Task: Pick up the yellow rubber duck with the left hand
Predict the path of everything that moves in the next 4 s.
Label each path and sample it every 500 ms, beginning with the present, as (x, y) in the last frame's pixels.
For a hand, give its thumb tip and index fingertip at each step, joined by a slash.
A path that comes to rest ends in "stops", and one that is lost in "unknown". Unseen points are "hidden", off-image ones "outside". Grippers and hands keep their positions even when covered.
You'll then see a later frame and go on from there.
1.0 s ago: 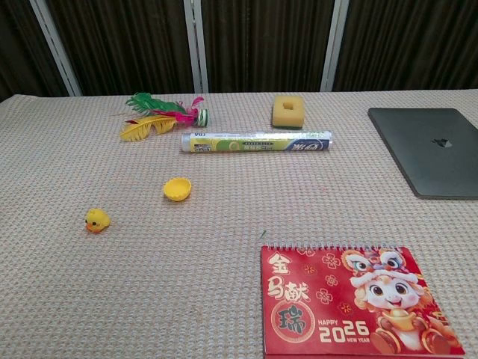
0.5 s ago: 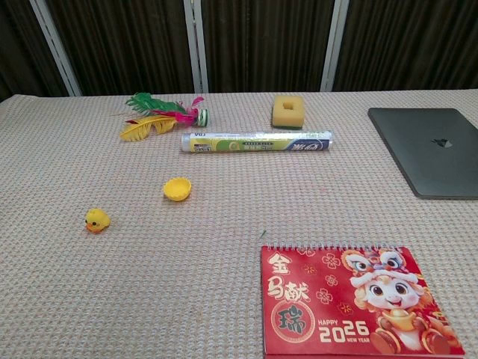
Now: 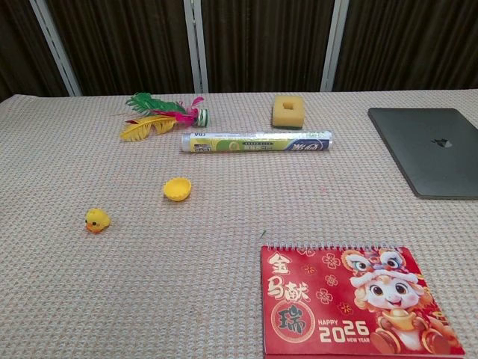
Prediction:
yellow rubber duck: (97, 220) (97, 220) (97, 220) (97, 220) (98, 216) (109, 204) (145, 170) (178, 177) (178, 182)
left robot hand: outside (44, 209)/(63, 155) (64, 219)/(78, 175) (94, 231)/(102, 198) (103, 227)/(102, 206) (118, 213)/(113, 196) (154, 179)/(148, 162) (185, 184)/(182, 165) (180, 182)/(188, 154)

